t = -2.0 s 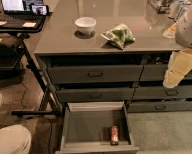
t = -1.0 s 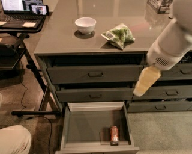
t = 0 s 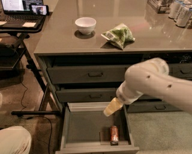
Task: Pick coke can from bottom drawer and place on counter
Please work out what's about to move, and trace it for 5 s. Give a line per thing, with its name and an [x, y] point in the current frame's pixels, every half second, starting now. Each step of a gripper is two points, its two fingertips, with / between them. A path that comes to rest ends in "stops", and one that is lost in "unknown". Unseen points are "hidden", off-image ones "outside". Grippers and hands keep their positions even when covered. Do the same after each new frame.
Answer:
robot gripper: [106, 114]/[128, 96] [100, 119]/[125, 108] [98, 120]/[124, 112] [100, 120]/[125, 114] [102, 122]/[127, 120] [101, 125]/[125, 126] [100, 127]/[124, 130] [101, 128]/[124, 131] [101, 129]/[124, 132] [101, 130]/[123, 134] [100, 131]/[123, 136]

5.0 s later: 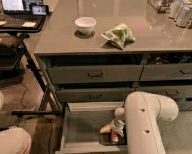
red coke can: [114, 135] [114, 135] [114, 135] [114, 135] [114, 134] [116, 134] [121, 134] [125, 127] [129, 122] stops
small gray-brown square pad: [106, 138] [106, 138] [106, 138] [103, 138] [101, 138] stops
robot gripper: [100, 131]/[123, 136] [101, 133]/[122, 137] [102, 135]/[120, 137] [106, 137]/[119, 138] [108, 136]/[118, 137] [111, 134]/[122, 136] [116, 133]/[128, 135] [120, 127]/[132, 128] [123, 123]/[136, 123] [124, 124]/[137, 124] [123, 125]/[137, 124]

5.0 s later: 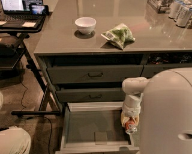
red coke can: [130, 123] [132, 130] [134, 137] [135, 134] [136, 130] [120, 115] [99, 99] [98, 95] [96, 84] [93, 69] [89, 51]
robot gripper: [123, 125]/[137, 124] [125, 133]/[137, 130] [126, 140]/[137, 136] [127, 137]/[138, 132] [128, 134]/[139, 129] [113, 120]/[123, 114] [92, 106]/[101, 99] [91, 102]/[100, 95] [90, 91]/[99, 83] [88, 76]/[96, 68] [83, 58]/[91, 50]

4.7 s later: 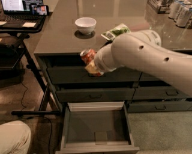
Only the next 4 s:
red coke can: [92, 62] [87, 46] [83, 37] [79, 32] [76, 26] [75, 29] [73, 31] [72, 33] [71, 35]
robot gripper: [86, 69]/[95, 61] [81, 53]/[89, 45] [77, 44]/[84, 35] [73, 38]/[80, 30] [69, 32]/[75, 25] [68, 34]/[74, 27] [68, 36]/[73, 29] [67, 38]/[72, 31] [64, 41]/[70, 33]

